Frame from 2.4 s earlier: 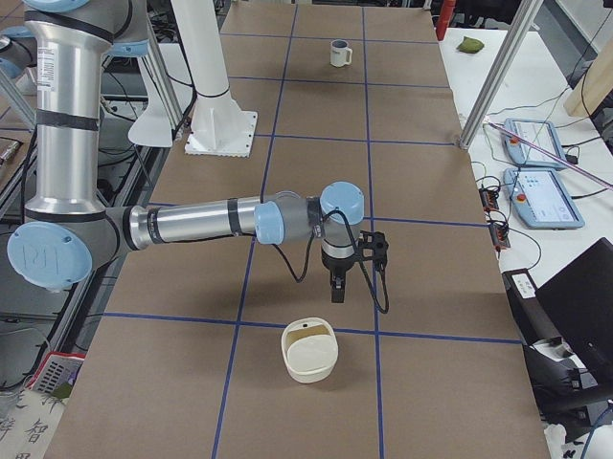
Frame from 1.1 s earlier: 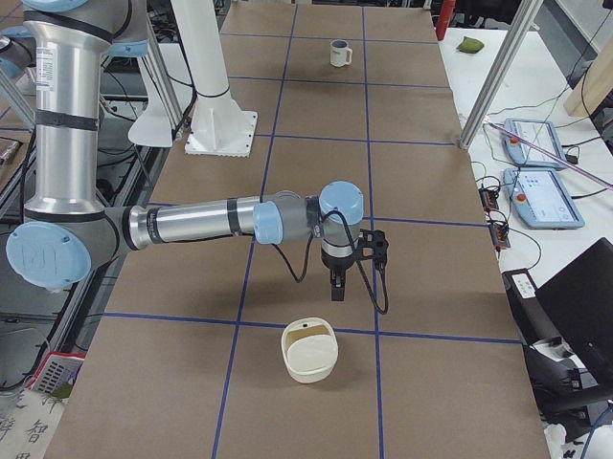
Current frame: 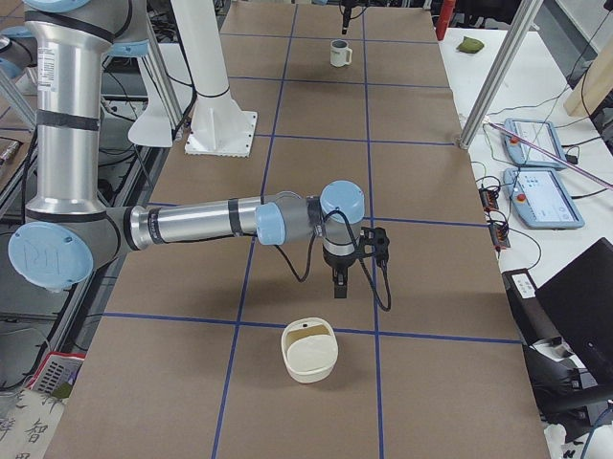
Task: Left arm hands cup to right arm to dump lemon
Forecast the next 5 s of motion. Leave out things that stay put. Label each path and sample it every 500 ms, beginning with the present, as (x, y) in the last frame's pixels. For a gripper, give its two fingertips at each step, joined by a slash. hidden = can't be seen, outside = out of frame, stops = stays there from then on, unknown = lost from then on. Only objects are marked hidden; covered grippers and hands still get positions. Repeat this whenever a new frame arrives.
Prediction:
white mug: (340, 54) (340, 54) (340, 54) (340, 54) (341, 53) (344, 54) (352, 59) (359, 65) (363, 75) (365, 83) (369, 85)
robot's left gripper: (345, 28)/(344, 35) (343, 34)/(341, 42) (343, 37)/(341, 45) (342, 40)/(341, 47) (341, 44)/(341, 45) (344, 42)/(344, 42) (357, 39)/(357, 39) (358, 50)/(358, 51) (363, 65)/(363, 65) (362, 69)/(363, 69) (366, 71)/(367, 72)
robot's right gripper: (338, 263)/(339, 294) (337, 261)/(339, 292) (336, 260)/(338, 291) (336, 260)/(338, 290) (337, 257)/(340, 288) (341, 248)/(347, 278) (350, 225)/(359, 253) (364, 193)/(376, 217) (372, 158)/(382, 179) (363, 133)/(373, 151) (354, 117)/(362, 135)

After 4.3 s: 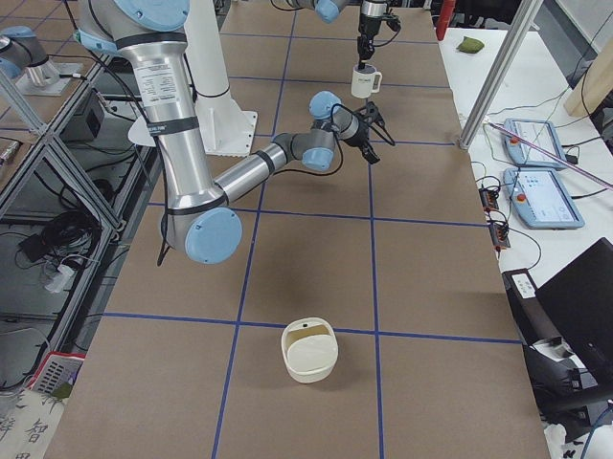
white mug: (364, 82) (367, 84) (371, 86) (374, 88) (367, 90) (360, 93) (357, 95) (353, 97) (350, 99) (346, 101) (343, 103)
robot's left gripper: (362, 68)/(362, 69) (365, 71)/(365, 71) (369, 73)/(369, 73) (371, 74)/(371, 74) (363, 77)/(364, 77) (357, 79)/(357, 79) (352, 82)/(352, 82) (350, 83)/(350, 84) (345, 86)/(346, 86) (341, 89)/(342, 89) (338, 90)/(339, 91)
robot's right gripper: (367, 142)/(378, 161) (358, 122)/(367, 139) (349, 111)/(357, 128) (339, 103)/(346, 119) (337, 101)/(343, 116) stops

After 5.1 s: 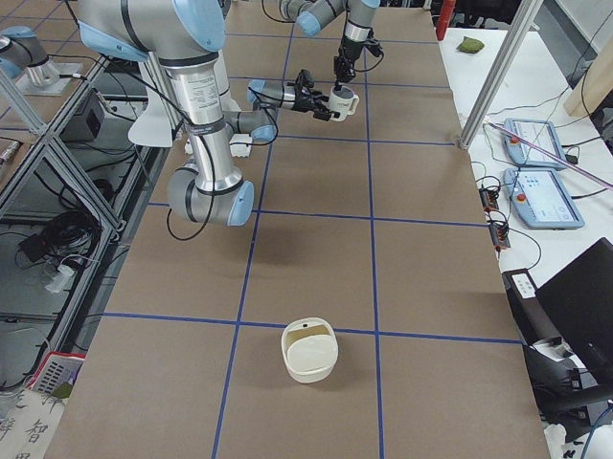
white mug: (342, 103) (340, 102) (339, 101) (338, 101) (338, 100) (339, 98) (339, 96) (335, 126) (331, 160) (326, 195) (318, 233)
yellow-green lemon: hidden hidden hidden hidden hidden hidden hidden hidden hidden (324, 198) (316, 235)
robot's left gripper: (338, 90)/(338, 90) (336, 88)/(337, 89) (336, 88)/(336, 89) (336, 88)/(336, 89) (334, 85)/(337, 90) (337, 65)/(347, 76) (345, 58)/(356, 68) (346, 60)/(357, 70) stops
robot's right gripper: (334, 102)/(340, 116) (335, 101)/(340, 115) (335, 100)/(340, 114) (335, 100)/(341, 113) (334, 99)/(340, 111) (334, 100)/(339, 113) (335, 94)/(341, 110) (338, 103)/(344, 123) (333, 133)/(338, 159) (326, 182)/(331, 209) (318, 235)/(321, 263)

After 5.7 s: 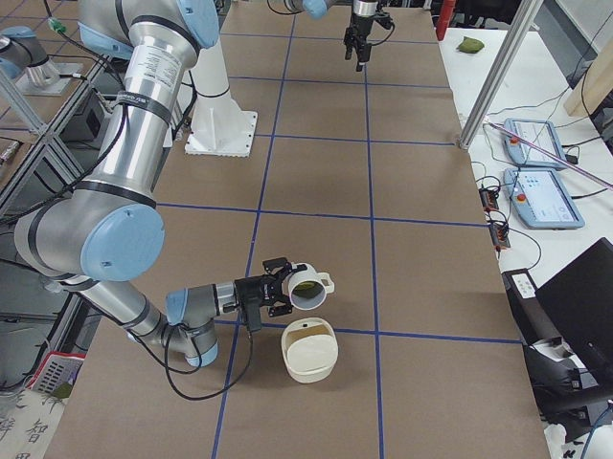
white mug: (307, 287) (306, 295) (306, 301) (308, 302) (308, 306) (308, 312) (309, 313) (310, 308) (312, 302) (317, 290) (329, 265)
yellow-green lemon: (306, 285) (304, 298) (304, 307) hidden hidden hidden hidden hidden hidden hidden hidden
robot's left gripper: (349, 61)/(360, 71) (349, 60)/(360, 71) (350, 60)/(360, 70) (350, 60)/(361, 70) (352, 59)/(363, 69) (355, 57)/(366, 67) (356, 54)/(367, 64) stops
robot's right gripper: (308, 268)/(309, 295) (307, 276)/(306, 299) (308, 287)/(306, 305) (312, 288)/(309, 300) (313, 299)/(309, 307) (313, 307)/(309, 310) (314, 308)/(310, 305) (315, 307)/(311, 300) (316, 302)/(311, 294) (324, 283)/(319, 283) (331, 261)/(327, 271)

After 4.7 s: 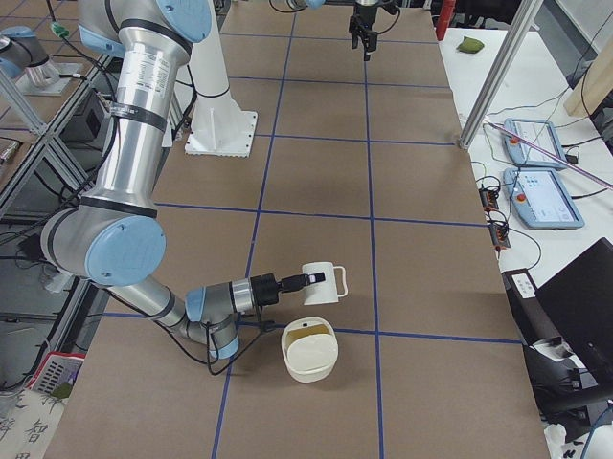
white mug: (321, 283) (335, 251) (350, 218) (358, 187) (360, 157) (362, 127) (362, 116) (360, 113) stops
robot's left gripper: (356, 49)/(367, 60) (356, 49)/(367, 60) (356, 50)/(367, 61) (357, 51)/(367, 62) (361, 55)/(371, 66) (363, 59)/(374, 69) (365, 69)/(377, 81) (360, 79)/(369, 90) (354, 86)/(361, 96) stops
robot's right gripper: (327, 274)/(322, 278) (337, 247)/(333, 261) (351, 214)/(347, 235) (361, 165)/(362, 188) (355, 137)/(360, 156) (358, 119)/(364, 135) (357, 110)/(363, 125) (357, 109)/(363, 123) (354, 108)/(359, 122) stops

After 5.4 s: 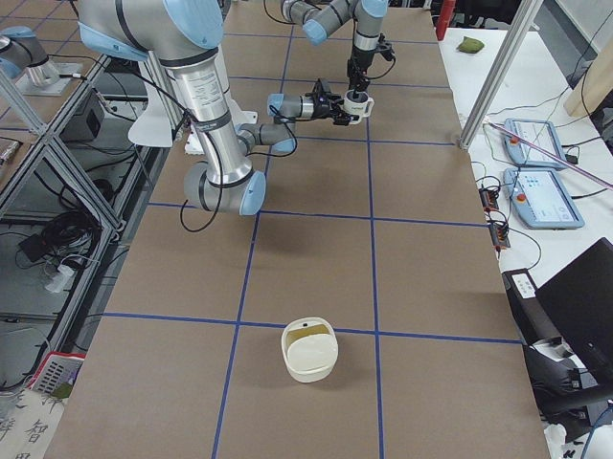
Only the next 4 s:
white mug: (357, 108) (357, 108) (357, 108) (357, 108) (356, 107) (354, 106) (364, 95) (374, 82) (383, 68)
robot's left gripper: (352, 91)/(357, 98) (352, 91)/(356, 98) (352, 91)/(356, 98) (352, 92)/(356, 98) (351, 95)/(352, 96) (352, 94)/(352, 95) (360, 87)/(361, 88) (376, 71)/(377, 71) (383, 55)/(383, 56)

